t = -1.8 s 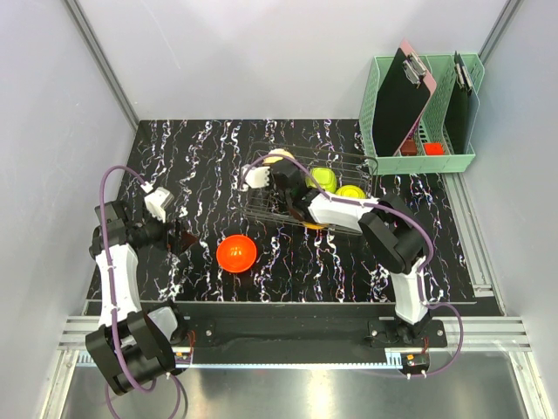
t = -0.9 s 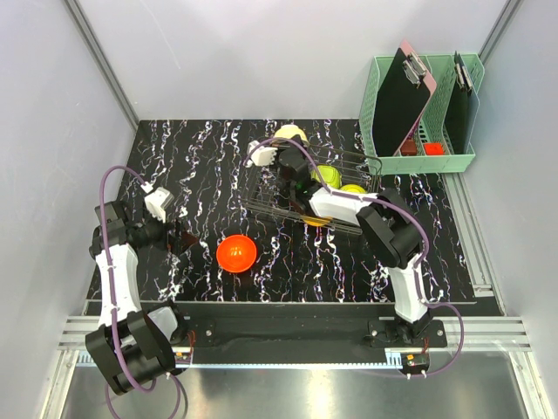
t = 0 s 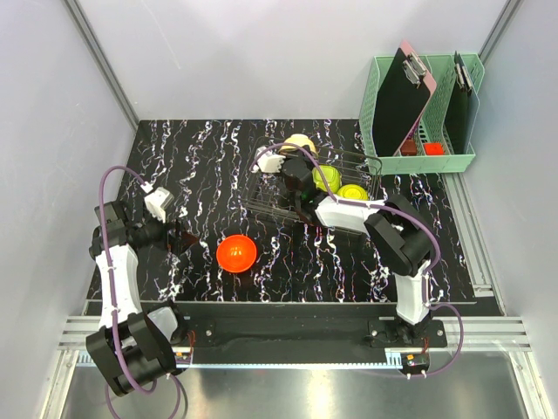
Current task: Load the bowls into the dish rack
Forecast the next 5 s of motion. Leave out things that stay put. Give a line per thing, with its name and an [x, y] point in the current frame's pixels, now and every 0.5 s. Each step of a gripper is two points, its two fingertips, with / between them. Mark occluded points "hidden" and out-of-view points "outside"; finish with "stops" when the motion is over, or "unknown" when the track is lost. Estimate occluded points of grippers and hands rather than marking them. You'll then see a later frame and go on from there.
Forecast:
cream bowl: [298, 147] [298, 150] [295, 156] [294, 165] [293, 171] stops
robot's left gripper: [175, 225]/[196, 237] [175, 225]/[196, 238] [175, 225]/[196, 238] [175, 225]/[196, 238] [176, 226]/[197, 239] [178, 230]/[198, 244] [202, 232]/[214, 249] [210, 233]/[224, 249] [214, 239]/[226, 254] [224, 248]/[224, 249] [226, 233]/[226, 233]
robot's right gripper: [306, 145]/[306, 145] [305, 148]/[305, 148] [301, 158]/[301, 158] [299, 169]/[300, 167] [293, 178]/[301, 160] [285, 178]/[294, 153] [293, 167]/[307, 139] [305, 160]/[323, 134] [305, 160]/[323, 134] [311, 156]/[331, 130] [307, 159]/[329, 136]

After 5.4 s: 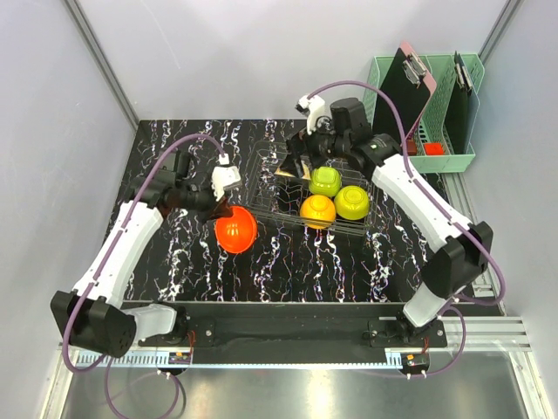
red-orange bowl: [235, 230] [240, 216] [245, 204] [247, 204] [248, 204] [246, 205] [242, 206] [241, 209] [242, 210] [257, 198] [286, 169]
robot's left gripper: [232, 213]/[232, 213] [238, 190]/[238, 190] [240, 188]/[240, 188] [242, 187]/[242, 187] [244, 188]/[244, 188] [244, 187]/[244, 187] [242, 180]/[247, 191] [239, 170]/[251, 194] [234, 167]/[248, 192] [194, 156]/[217, 178] [194, 174]/[216, 192]
robot's right gripper: [280, 169]/[299, 153] [264, 195]/[272, 193] [262, 195]/[267, 195] [257, 201]/[262, 202] [254, 206]/[258, 207] [253, 200]/[255, 203] [253, 200]/[254, 203] [253, 204]/[253, 206] [253, 205]/[255, 206] [258, 199]/[266, 196] [282, 176]/[295, 163]

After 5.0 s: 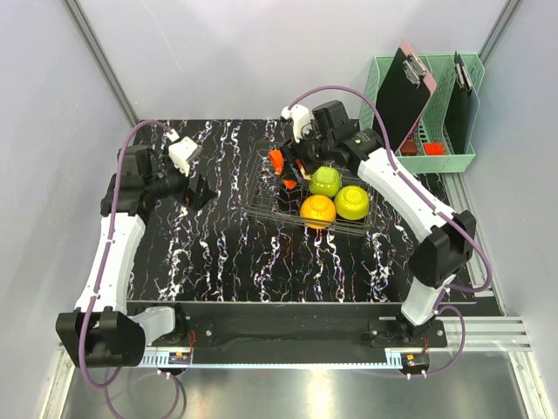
red-orange bowl: [286, 168] [297, 184] [301, 195] [294, 199] hidden hidden hidden hidden hidden hidden hidden
robot's left gripper: [194, 174]/[216, 192] [196, 182]/[217, 200] [196, 184]/[217, 202] [196, 184]/[217, 202] [196, 188]/[217, 205] stops
robot's right gripper: [282, 176]/[295, 163] [293, 196]/[302, 177] [292, 200]/[298, 181] [289, 203]/[295, 184] [284, 201]/[290, 182] [281, 200]/[287, 181] [277, 205]/[282, 178] [273, 202]/[279, 174] [272, 201]/[278, 177] [275, 194]/[281, 173] [275, 192]/[282, 172]

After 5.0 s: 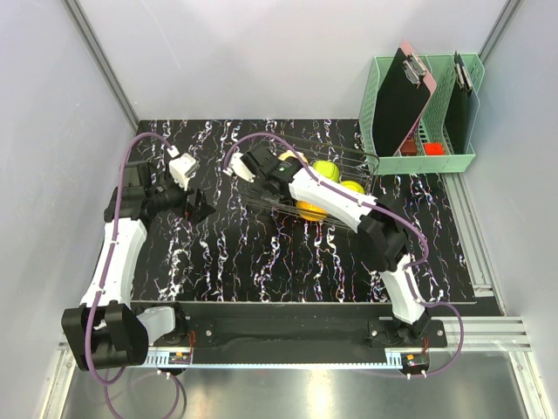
cream bowl: [292, 161] hidden hidden hidden hidden hidden [292, 161] [284, 170] [274, 179] [270, 177] [269, 178]
red-orange bowl: hidden hidden [284, 186] [284, 186] [284, 186] [284, 186] [284, 186] [279, 196] [274, 207] [267, 205] [266, 206]
wire dish rack: [310, 181] [310, 181] [310, 181] [310, 181] [310, 181] [310, 181] [310, 181] [303, 187] [296, 195] [289, 194] [289, 195]
lime green square bowl: [323, 175] [323, 175] [323, 175] [323, 175] [323, 175] [323, 175] [323, 175] [316, 180] [307, 186] [303, 186] [302, 187]
yellow-green round bowl: [348, 197] [348, 197] [348, 197] [348, 197] [348, 197] [348, 197] [348, 197] [343, 200] [337, 203] [332, 205] [331, 205]
amber yellow bowl: [314, 204] [314, 204] [314, 204] [314, 204] [314, 204] [314, 204] [314, 204] [311, 211] [307, 218] [300, 218] [299, 219]
robot's left gripper: [195, 191]/[215, 208] [193, 191]/[213, 208] [193, 191]/[213, 208] [193, 191]/[213, 208] [193, 192]/[213, 209] [205, 169]/[225, 182] [223, 163]/[242, 175] [217, 189]/[236, 205] [212, 201]/[231, 218] [204, 196]/[224, 210] [211, 201]/[230, 217]
robot's right gripper: [275, 192]/[282, 172] [275, 193]/[283, 173] [275, 196]/[283, 176] [278, 199]/[288, 175] [279, 191]/[290, 165] [320, 160]/[339, 136] [347, 166]/[369, 144] [347, 163]/[371, 140] stops

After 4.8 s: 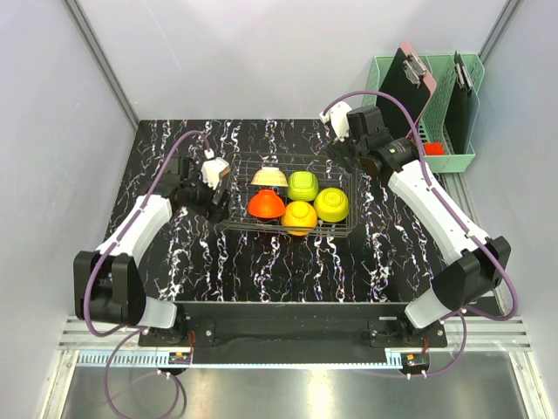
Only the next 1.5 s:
robot's left gripper: [208, 200]/[228, 215] [214, 208]/[233, 224] [204, 158]/[226, 174] [159, 163]/[191, 174]
robot's right gripper: [348, 162]/[373, 140] [348, 162]/[373, 140] [349, 161]/[375, 141] [374, 151]/[406, 137]

